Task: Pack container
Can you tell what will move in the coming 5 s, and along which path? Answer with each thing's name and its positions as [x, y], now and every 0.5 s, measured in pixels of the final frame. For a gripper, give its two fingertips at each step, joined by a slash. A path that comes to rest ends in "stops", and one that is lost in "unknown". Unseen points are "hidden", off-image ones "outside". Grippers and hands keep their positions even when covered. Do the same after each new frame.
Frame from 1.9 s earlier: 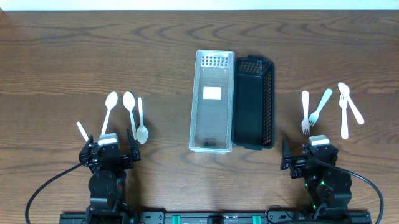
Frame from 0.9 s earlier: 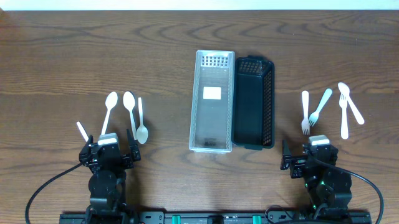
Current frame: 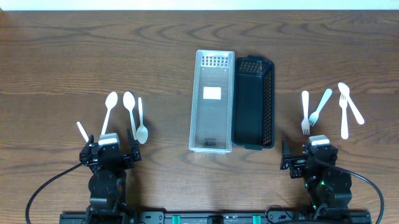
white plastic fork: [343, 116] [343, 116] [343, 116] [343, 116] [343, 116] [343, 116] [343, 116] [344, 117] [342, 82] [304, 57] [248, 85]
robot's left gripper: [93, 136]/[127, 131] [118, 132]/[149, 133] [107, 117]/[142, 117] [106, 86]/[142, 84] stops
robot's right gripper: [284, 141]/[316, 137] [273, 138]/[301, 132] [289, 104]/[322, 104] [311, 76]/[342, 86] [334, 95]/[365, 106] [337, 106]/[359, 114] [336, 112]/[355, 118] [340, 115]/[347, 117] [343, 111]/[345, 112] [295, 53]/[297, 53] [242, 89]/[248, 89]

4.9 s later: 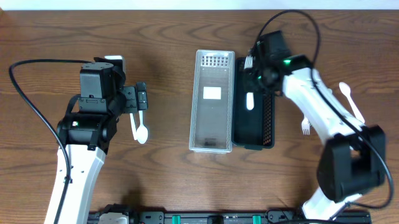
white plastic fork: [249, 83] [241, 96] [239, 99] stops
mint plastic fork: [320, 107] [320, 107] [320, 107] [320, 107] [324, 102] [329, 95] [321, 87] [270, 79] [251, 97] stops
robot's right gripper: [248, 84]/[250, 84] [268, 62]/[292, 66] [330, 87]/[349, 97] [315, 101]/[329, 109] [316, 103]/[324, 107] [322, 106]/[324, 107] [325, 69]/[328, 70] [261, 77]/[264, 77] [257, 70]/[283, 71] [314, 82]/[339, 89] [298, 102]/[316, 106]

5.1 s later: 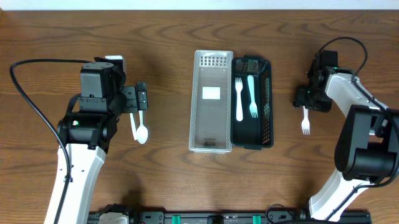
white plastic fork: [305, 113] [302, 98] [298, 83] [257, 94] [244, 106] stops
robot's right gripper: [298, 104]/[315, 107] [302, 106]/[306, 107] [301, 76]/[305, 77] [254, 83]/[257, 84] [265, 69]/[289, 73] [340, 86]/[368, 93] [335, 108]/[360, 109] [340, 102]/[361, 102] [341, 103]/[359, 104] [344, 109]/[353, 113] [346, 113]/[354, 119]

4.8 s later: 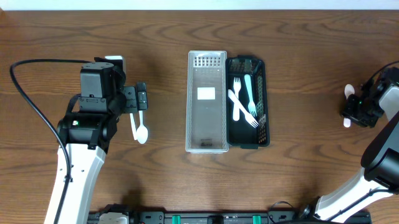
small white plastic spoon: [348, 106] [353, 108] [358, 110] [345, 100] [320, 82] [265, 65] [251, 77] [236, 90] [231, 95] stops
robot's left gripper: [106, 87]/[141, 87] [106, 87]/[141, 87] [106, 87]/[141, 87] [106, 87]/[141, 87] [106, 87]/[141, 87] [106, 87]/[141, 87] [106, 87]/[141, 87] [112, 99]/[145, 97] [117, 120]/[147, 114] [119, 110]/[142, 105] [128, 114]/[148, 111]
robot's right gripper: [343, 116]/[351, 120] [347, 108]/[359, 116] [353, 115]/[359, 120] [351, 117]/[354, 120] [316, 89]/[320, 91] [263, 78]/[266, 78] [235, 88]/[261, 86] [327, 60]/[359, 75] [328, 76]/[358, 91] [327, 79]/[357, 95] [326, 80]/[356, 96]

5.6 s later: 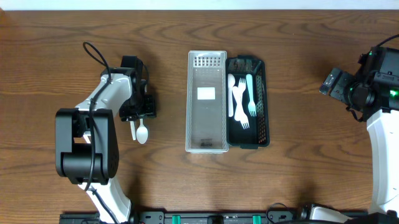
white plastic spoon: [142, 122] [142, 123] [142, 117] [164, 96] [189, 100] [200, 109] [206, 112] stops
robot's left gripper: [136, 119]/[152, 117] [139, 117]/[147, 117] [142, 120]/[143, 120] [165, 80]/[166, 80] [193, 96]/[194, 97] [180, 98]/[192, 100] [116, 95]/[133, 94] [117, 107]/[130, 106] [125, 114]/[138, 113] [130, 116]/[135, 115] [132, 116]/[133, 116]

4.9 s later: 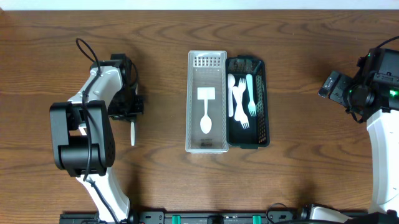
white plastic spoon: [132, 120] [158, 87] [192, 98] [198, 114] stops
white plastic spoon: hidden [108, 114] [108, 114] [108, 114] [108, 114] [108, 114] [108, 114] [108, 114] [115, 108] [146, 72] [191, 101]
robot's left gripper: [132, 121]/[133, 121] [162, 81]/[162, 81] [197, 99]/[199, 100] [154, 84]/[174, 87] [97, 86]/[114, 90] [96, 105]/[110, 107] [101, 108]/[114, 110] [105, 112]/[113, 113] [110, 116]/[111, 116] [146, 72]/[147, 72] [191, 98]/[191, 99]

